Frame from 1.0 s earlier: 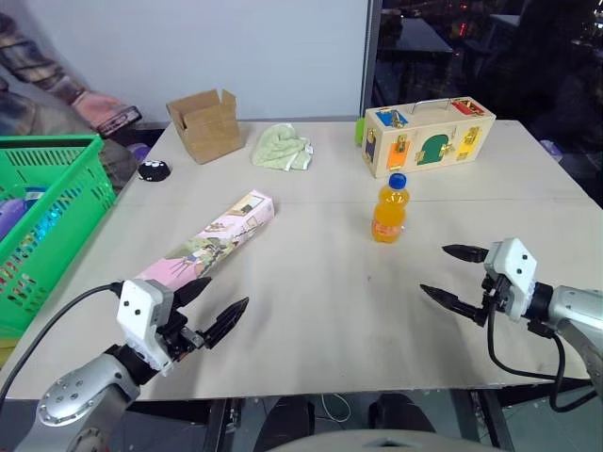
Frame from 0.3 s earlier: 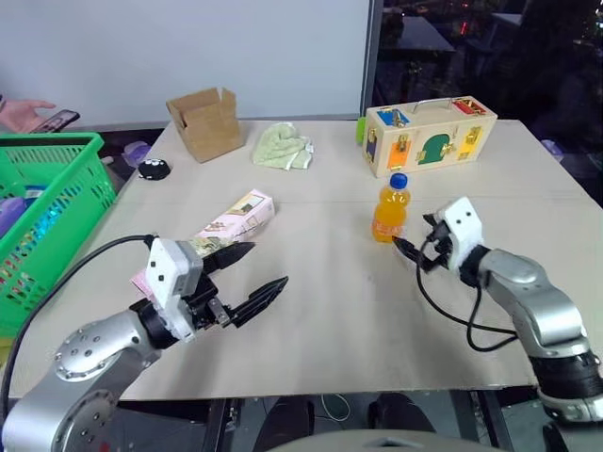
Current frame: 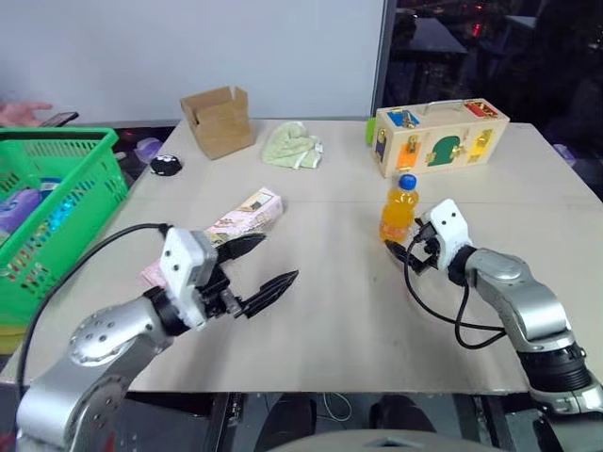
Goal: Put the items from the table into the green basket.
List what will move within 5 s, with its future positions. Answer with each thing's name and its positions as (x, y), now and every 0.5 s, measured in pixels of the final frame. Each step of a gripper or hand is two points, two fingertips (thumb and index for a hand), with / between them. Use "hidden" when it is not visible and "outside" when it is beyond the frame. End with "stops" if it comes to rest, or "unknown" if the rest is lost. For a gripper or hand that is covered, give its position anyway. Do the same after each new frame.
orange soda bottle: (399, 210) (384, 208) (371, 215) (382, 230) (375, 231) (355, 229) (316, 205) (213, 174) (31, 151) hidden (11, 220)
long pink box: (212, 242) (193, 251) (149, 280) (127, 294) (117, 302) (93, 324) (102, 316) (193, 251) (239, 231) (243, 228) (236, 231)
left gripper: (266, 235)/(300, 270) (320, 210)/(344, 236) (348, 195)/(370, 219) (351, 202)/(367, 229) (354, 217)/(363, 246) (349, 216)/(361, 244) (312, 192)/(330, 216) (203, 165)/(236, 175) (26, 143)/(58, 138) outside outside
right gripper: (415, 218)/(384, 240) (445, 238)/(412, 262) (461, 245)/(423, 269) (466, 249)/(427, 272) (470, 255)/(431, 279) (480, 247)/(439, 272) (441, 214)/(405, 246) (355, 188)/(332, 231) (283, 182)/(266, 230) (275, 163)/(249, 206) (289, 169)/(265, 212)
human hand: (53, 105)/(57, 119) outside outside outside outside outside outside outside (84, 83)/(84, 94) (93, 81)/(92, 91) (76, 84)/(78, 95)

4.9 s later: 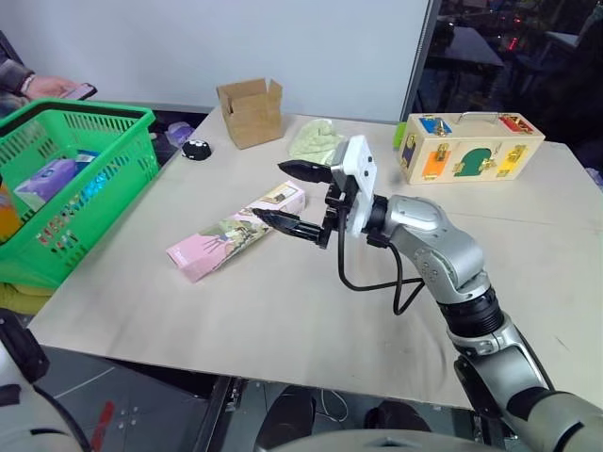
orange soda bottle: (2, 213) (47, 250) (28, 274) (9, 297) (3, 305) (5, 306) (5, 308) hidden hidden (72, 249) hidden
long pink box: (237, 231) (229, 234) (212, 242) (195, 250) (191, 254) (191, 257) (193, 263) (184, 231) (53, 185) hidden (5, 202)
left gripper: outside (123, 181)/(161, 198) (154, 199)/(188, 218) (185, 218)/(214, 238) (198, 228)/(224, 249) (199, 232)/(222, 251) (200, 238)/(222, 255) (182, 213)/(211, 220) (38, 179)/(72, 171) outside outside
right gripper: (277, 165)/(252, 209) (337, 186)/(317, 225) (348, 194)/(328, 235) (359, 203)/(340, 245) (363, 204)/(344, 248) (363, 203)/(343, 247) (363, 202)/(344, 246) (329, 201)/(314, 250) (280, 192)/(267, 245) (274, 177)/(255, 229) (288, 175)/(268, 223)
human hand: (79, 86)/(81, 95) (65, 78)/(68, 92) outside outside outside outside outside outside outside (76, 97)/(75, 105) (44, 103)/(43, 112)

